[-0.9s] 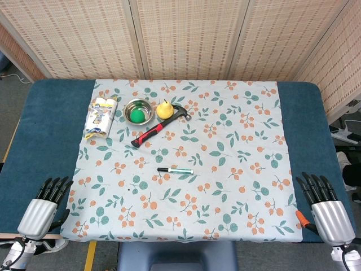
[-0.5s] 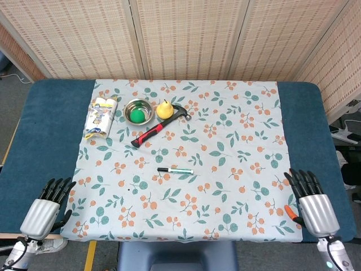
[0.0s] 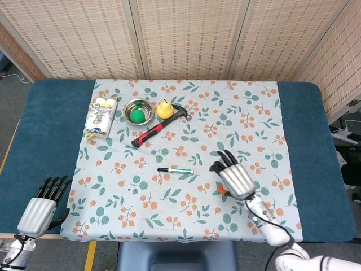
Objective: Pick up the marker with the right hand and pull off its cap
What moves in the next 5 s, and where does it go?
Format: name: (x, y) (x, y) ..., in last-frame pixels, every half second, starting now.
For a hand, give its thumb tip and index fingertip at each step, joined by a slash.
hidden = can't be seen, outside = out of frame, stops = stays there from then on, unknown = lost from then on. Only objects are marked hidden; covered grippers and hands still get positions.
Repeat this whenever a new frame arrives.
left robot hand: (68, 209)/(72, 180) (66, 207)/(70, 179) (64, 207)/(68, 178) (63, 207)/(67, 177) (62, 207)/(66, 177) (70, 201)/(74, 174) (113, 190)/(118, 173) (140, 183)/(144, 161) (147, 175)/(149, 158) (154, 176)/(156, 163) (158, 174)/(159, 166)
right robot hand: (218, 186)/(210, 170) (194, 177)/(187, 163) (182, 173)/(177, 162) (180, 175)/(174, 164) (178, 175)/(173, 166) (180, 174)/(174, 164) (182, 172)/(176, 161) (182, 172)/(177, 161) (180, 172)/(175, 162) (177, 173)/(173, 163) (175, 173)/(171, 164)

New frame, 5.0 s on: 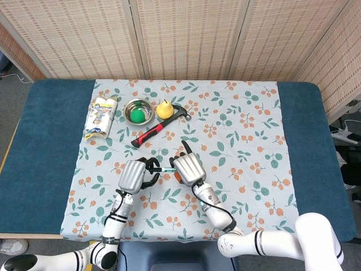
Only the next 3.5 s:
white and green marker: (170, 170) (171, 170) (170, 171) (171, 172) (172, 171) (176, 169) (187, 169) (193, 174)
black marker cap: (156, 169) (157, 170) (156, 171) (156, 171) (157, 170) (154, 166) (150, 168) (149, 175)
left robot hand: (158, 174)/(159, 166) (157, 174)/(157, 167) (156, 173)/(156, 168) (157, 174)/(157, 169) (158, 173)/(157, 168) (155, 168)/(154, 163) (150, 171)/(150, 165) (145, 177)/(150, 169)
right robot hand: (175, 173)/(171, 164) (176, 174)/(172, 165) (175, 175)/(171, 165) (176, 175)/(171, 165) (176, 175)/(172, 165) (179, 173)/(175, 163) (190, 173)/(185, 163) (195, 177)/(191, 166)

